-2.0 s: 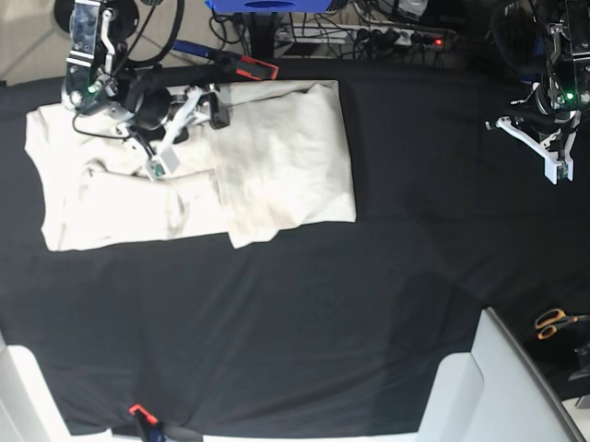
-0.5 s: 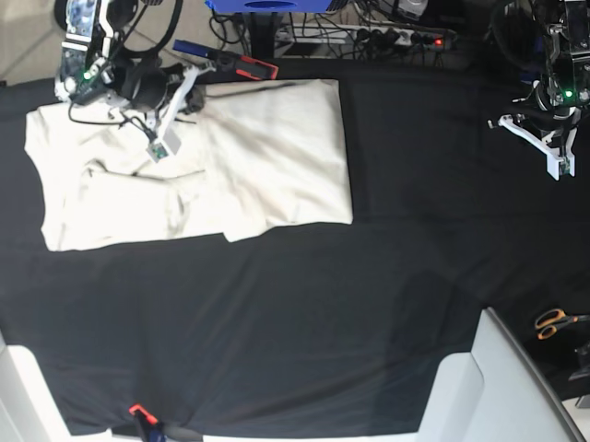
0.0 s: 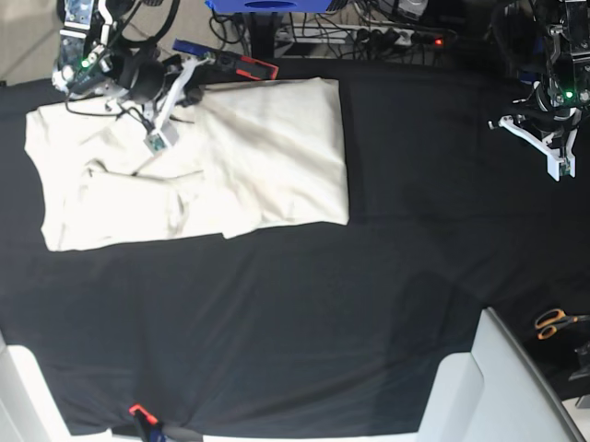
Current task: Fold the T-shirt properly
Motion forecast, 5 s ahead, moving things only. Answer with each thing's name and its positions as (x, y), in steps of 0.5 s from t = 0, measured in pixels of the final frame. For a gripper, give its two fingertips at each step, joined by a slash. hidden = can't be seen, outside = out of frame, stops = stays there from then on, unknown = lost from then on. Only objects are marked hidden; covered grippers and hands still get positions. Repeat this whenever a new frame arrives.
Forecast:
robot's right gripper: (198, 105)/(197, 105) (199, 100)/(198, 100) (208, 105)/(181, 115) (221, 207)/(197, 220) (231, 230)/(208, 236) (233, 231)/(209, 237) (242, 224)/(219, 229) (229, 227)/(228, 227) (199, 230)/(198, 230) (215, 219)/(190, 220) (117, 221)/(116, 221)

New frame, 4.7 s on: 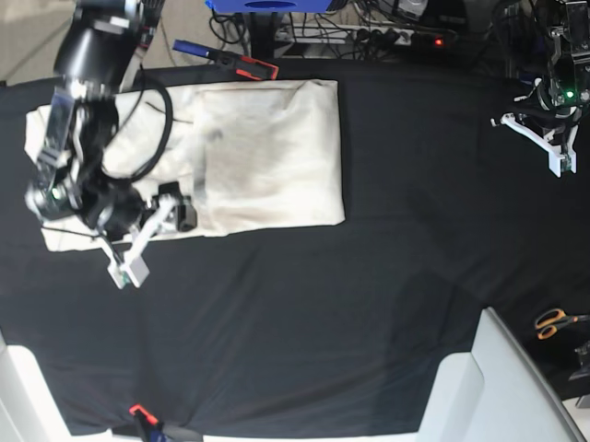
white T-shirt: (186, 163) (186, 163) (186, 163) (186, 163) (186, 163) (186, 163) (188, 162) (196, 157) (203, 159) (225, 159) (248, 157)
robot's right gripper: (193, 229)/(165, 233) (50, 202)/(28, 198) (39, 190)/(11, 166) (59, 203)/(32, 178) (85, 192)/(59, 175) (101, 187)/(72, 175) (111, 184)/(96, 178) (105, 178)/(102, 177) (115, 195)/(110, 196) (177, 188)/(171, 188) (227, 181)/(221, 180)

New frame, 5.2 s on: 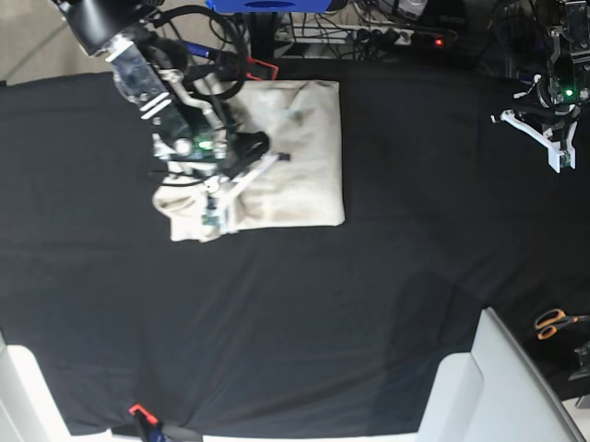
white T-shirt: (254, 157) (262, 159) (265, 160) stops
robot's right gripper: (237, 177)/(231, 176) (271, 189)/(265, 189) (292, 178)/(286, 179) (285, 197)/(279, 198) (295, 175)/(289, 177) (323, 180)/(287, 192) (372, 157)/(331, 171) (257, 219)/(256, 219) (244, 191)/(243, 191) (300, 173)/(299, 173) (340, 166)/(339, 166)

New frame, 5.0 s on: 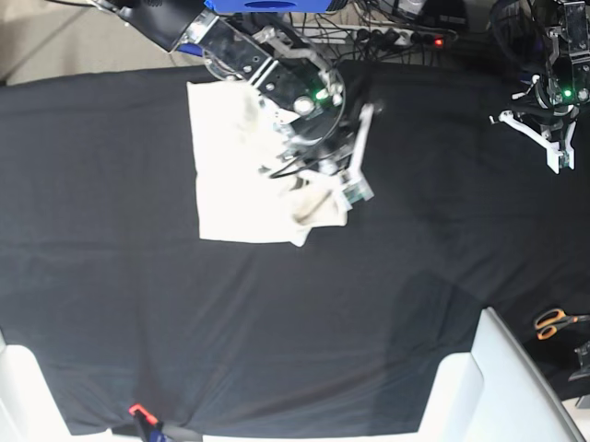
white T-shirt: (268, 159) (275, 160) (274, 158) (274, 157) (274, 157) (274, 157) (274, 157) (272, 161) (271, 158) (273, 157) (286, 154)
robot's left gripper: (523, 131)/(523, 131) (523, 130)/(523, 130) (523, 130)/(522, 130) (500, 124)/(500, 124) (465, 145)/(455, 146) (421, 150)/(381, 157) (363, 160)/(323, 161) (311, 168)/(270, 165) (301, 153)/(278, 151) (291, 147)/(286, 147) (308, 157)/(302, 156)
robot's right gripper: (340, 166)/(339, 166) (377, 160)/(376, 161) (317, 162)/(316, 162) (313, 112)/(312, 113) (195, 188)/(195, 188) (143, 190)/(143, 190) (143, 183)/(142, 183) (142, 183)/(142, 183) (141, 183)/(140, 183) (141, 176)/(140, 177) (141, 174)/(140, 174)

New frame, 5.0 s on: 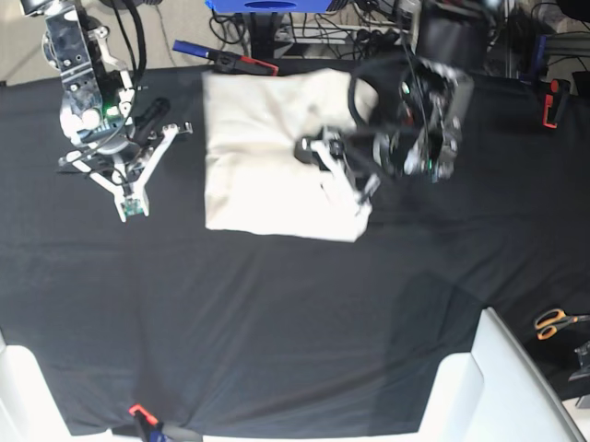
white T-shirt: (286, 154) (286, 176) (286, 199) (283, 207) (277, 206) (272, 205) (271, 210) (273, 220) (274, 226) stops
robot's left gripper: (308, 157)/(302, 156) (295, 210)/(290, 206) (305, 233)/(303, 226) (279, 238)/(280, 231) (261, 220)/(263, 213) (267, 232)/(269, 225) (276, 265)/(292, 221) (277, 322)/(293, 276) (296, 249)/(296, 249) (339, 160)/(339, 160) (322, 152)/(322, 152)
robot's right gripper: (141, 174)/(140, 174) (141, 175)/(140, 175) (142, 173)/(141, 173) (141, 173)/(140, 173) (139, 163)/(138, 163) (145, 166)/(144, 166) (146, 164)/(145, 165) (146, 163)/(145, 164) (148, 165)/(147, 165) (171, 177)/(170, 177) (181, 171)/(181, 171)

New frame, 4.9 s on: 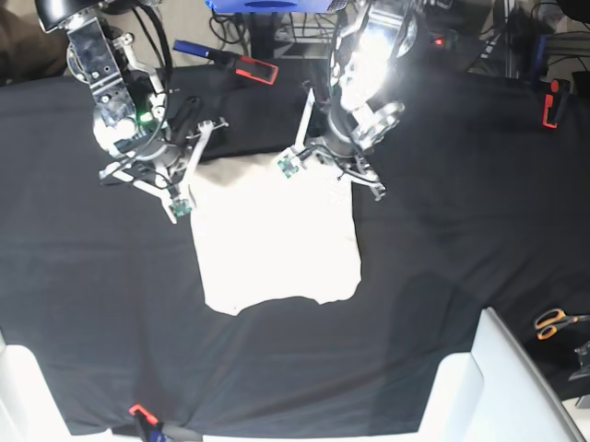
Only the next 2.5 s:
robot's left gripper: (324, 162)/(323, 161) (335, 142)/(334, 141) (334, 98)/(334, 97) (354, 84)/(354, 84) (348, 18)/(348, 17) outside
robot's right gripper: (182, 174)/(181, 174) (184, 169)/(183, 169) (147, 192)/(146, 192) (140, 154)/(139, 154) (106, 110)/(105, 111) (99, 8)/(98, 8)

